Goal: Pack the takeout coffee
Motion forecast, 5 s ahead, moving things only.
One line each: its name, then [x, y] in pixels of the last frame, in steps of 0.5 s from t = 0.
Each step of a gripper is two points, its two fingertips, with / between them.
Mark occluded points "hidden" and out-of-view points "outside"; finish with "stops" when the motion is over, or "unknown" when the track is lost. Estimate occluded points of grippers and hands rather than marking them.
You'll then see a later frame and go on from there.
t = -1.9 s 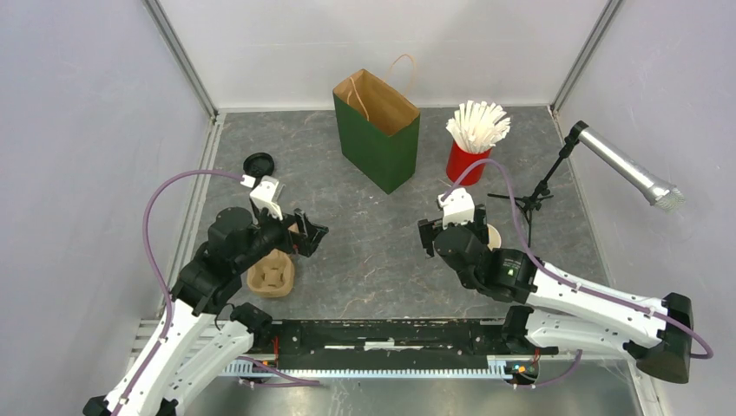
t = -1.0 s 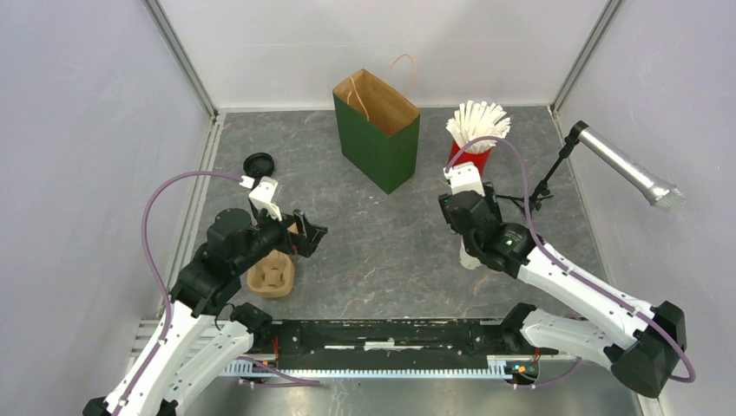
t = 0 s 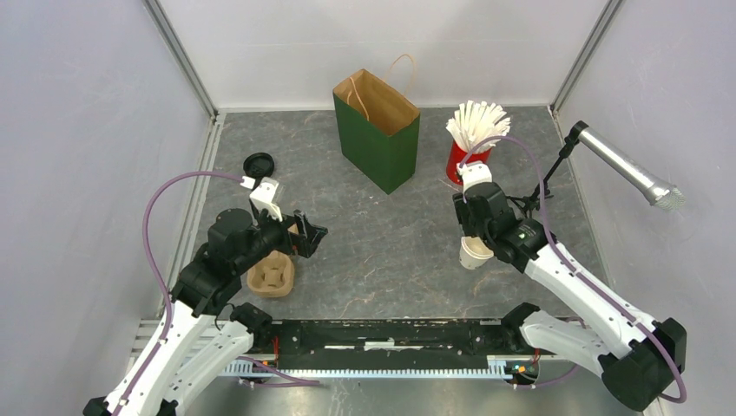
white paper cup: [475, 251] [476, 252] [476, 247] [476, 242] [477, 234] [477, 234] [475, 237] [473, 239] stops
stack of white paper cups: [474, 253] [475, 254] [476, 249] [476, 245] [477, 236] [477, 236] [474, 239] [472, 241] stops
robot's left gripper: [297, 219]/[325, 228] [297, 219]/[325, 228] [297, 219]/[325, 228] [297, 219]/[325, 228] [297, 219]/[325, 228] [328, 216]/[349, 218] [426, 227]/[439, 225] [455, 221]/[462, 217] [458, 223]/[464, 220] stops
robot's right gripper: [462, 217]/[476, 213] [462, 228]/[474, 225] [463, 233]/[470, 231] [468, 230]/[468, 230] [475, 219]/[475, 219] [476, 218]/[476, 218] [472, 225]/[472, 225] stops

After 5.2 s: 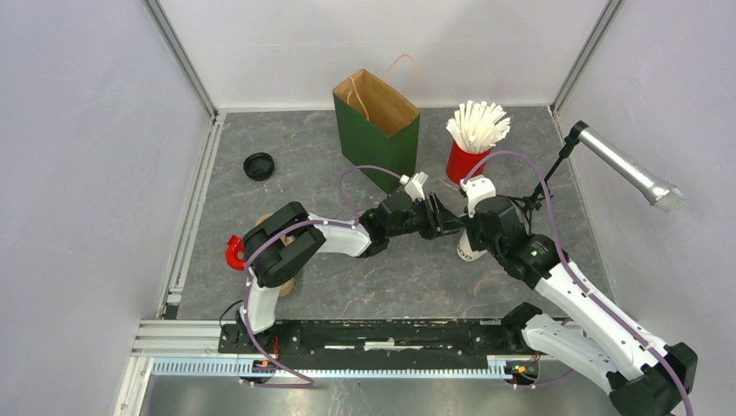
white paper cup: [473, 242] [475, 241] [479, 238] [482, 228] [467, 208] [407, 233] [393, 241] [394, 245] stops
stack of white paper cups: [471, 245] [475, 243] [479, 241] [482, 239] [487, 233] stops
robot's left gripper: [460, 228]/[467, 224] [460, 229]/[466, 227] [466, 233]/[472, 231] [464, 238]/[471, 235] [419, 197]/[441, 190] [281, 176]/[311, 164] [270, 192]/[299, 181] [255, 181]/[284, 171] [251, 159]/[266, 155] [252, 160]/[266, 156] [268, 160]/[284, 155]
robot's right gripper: [471, 228]/[471, 228] [471, 228]/[471, 228] [473, 226]/[473, 226] [485, 213]/[485, 213] [475, 191]/[475, 191] [401, 231]/[401, 231] [382, 253]/[382, 253] [381, 261]/[388, 247] [387, 253]/[409, 219] [387, 257]/[408, 223] [384, 259]/[405, 226]

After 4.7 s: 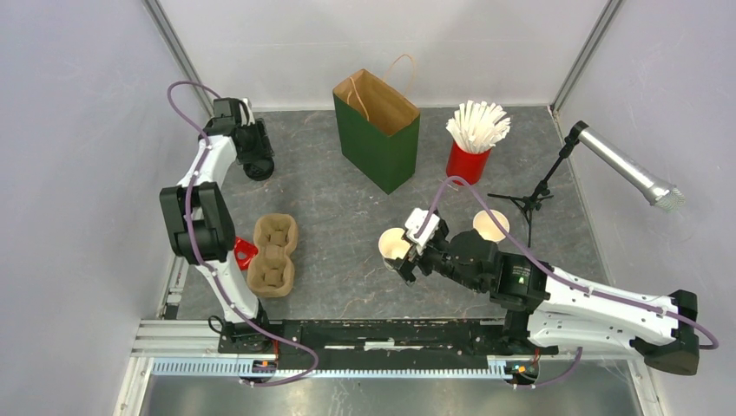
robot's left gripper: [257, 159]/[273, 154] [267, 158]/[282, 152] [276, 167]/[288, 162] [276, 170]/[288, 165] [268, 164]/[280, 160] [266, 163]/[277, 159] [265, 167]/[276, 163] [275, 166]/[275, 166] [277, 159]/[277, 159] [280, 163]/[280, 163] [282, 164]/[282, 164]

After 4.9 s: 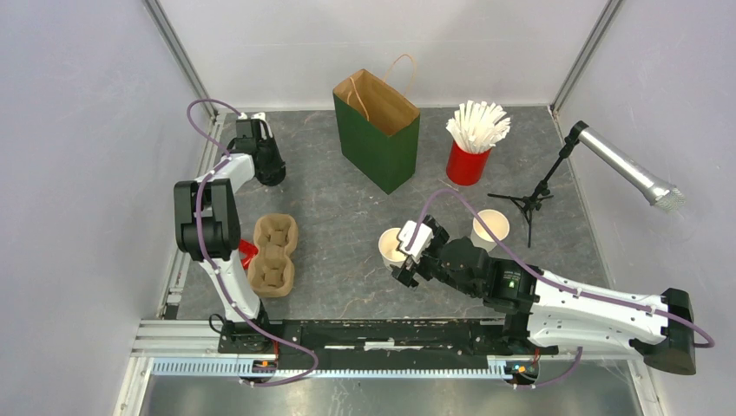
black cup lid: [270, 172] [271, 173] [271, 174] [271, 174] [271, 174] [271, 174] [271, 174] [271, 174] [273, 172] [294, 169] [330, 185]
robot's left gripper: [281, 164]/[282, 164] [282, 163]/[283, 162] [281, 161]/[283, 160] [282, 167]/[285, 166] [284, 167]/[284, 167] [284, 165]/[284, 165] [284, 164]/[284, 164] [282, 157]/[282, 157] [284, 159]/[284, 159] [301, 149]/[301, 149] [339, 179]/[339, 179]
robot's right gripper: [391, 264]/[410, 231] [390, 264]/[410, 231] [390, 264]/[410, 231] [390, 264]/[410, 231] [390, 264]/[410, 231] [391, 265]/[410, 232] [390, 265]/[410, 232] [390, 266]/[409, 232] [389, 266]/[408, 233] [386, 263]/[405, 229] [354, 243]/[373, 210]

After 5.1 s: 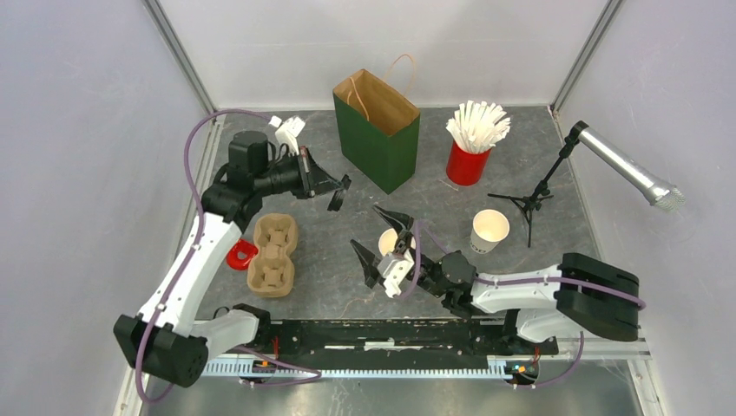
black cup lid: [339, 193] [351, 205] [351, 212] [354, 217] [358, 222] [366, 219] [382, 233] [391, 254] [392, 251] [391, 236] [390, 219]
robot's left gripper: [342, 185]/[342, 185] [353, 198]/[353, 198] [354, 203]/[354, 203] [354, 209]/[354, 209] [354, 212]/[354, 212] [340, 196]/[355, 198] [329, 208]/[351, 208] [302, 213]/[328, 215] [293, 214]/[319, 217] [330, 210]/[347, 210] [368, 216]/[382, 215]
robot's right gripper: [350, 240]/[370, 208] [342, 236]/[363, 205] [343, 234]/[363, 202] [343, 234]/[363, 202] [346, 237]/[363, 208] [358, 233]/[378, 204] [373, 236]/[390, 203] [394, 256]/[406, 220] [399, 256]/[409, 222] [396, 239]/[417, 206] [416, 235]/[440, 198]

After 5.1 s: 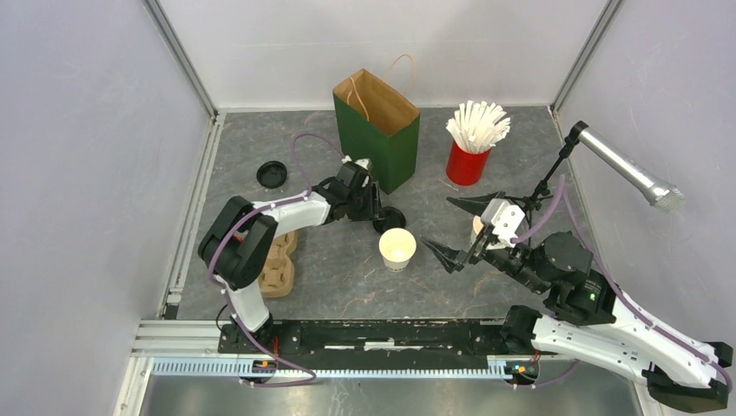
black cup lid: [390, 219] [389, 217] [385, 206] [383, 215] [381, 225] [378, 234] [380, 229] [381, 224] [381, 223] [383, 221] [390, 215]
robot's left gripper: [371, 216]/[383, 215] [375, 216]/[375, 216] [371, 205]/[371, 205] [358, 181]/[358, 181] [361, 211]/[361, 211] [373, 228]/[373, 228] [378, 229]/[378, 229] [379, 221]/[379, 221] [379, 222]/[379, 222] [376, 225]/[377, 221] [362, 226]/[375, 221]
robot's right gripper: [419, 236]/[444, 198] [420, 239]/[444, 201] [411, 250]/[433, 215] [400, 246]/[421, 208] [395, 266]/[410, 224] [389, 274]/[403, 233] [381, 257]/[403, 218] [375, 248]/[399, 210] [370, 245]/[393, 210] [372, 242]/[395, 208] [380, 234]/[401, 201]

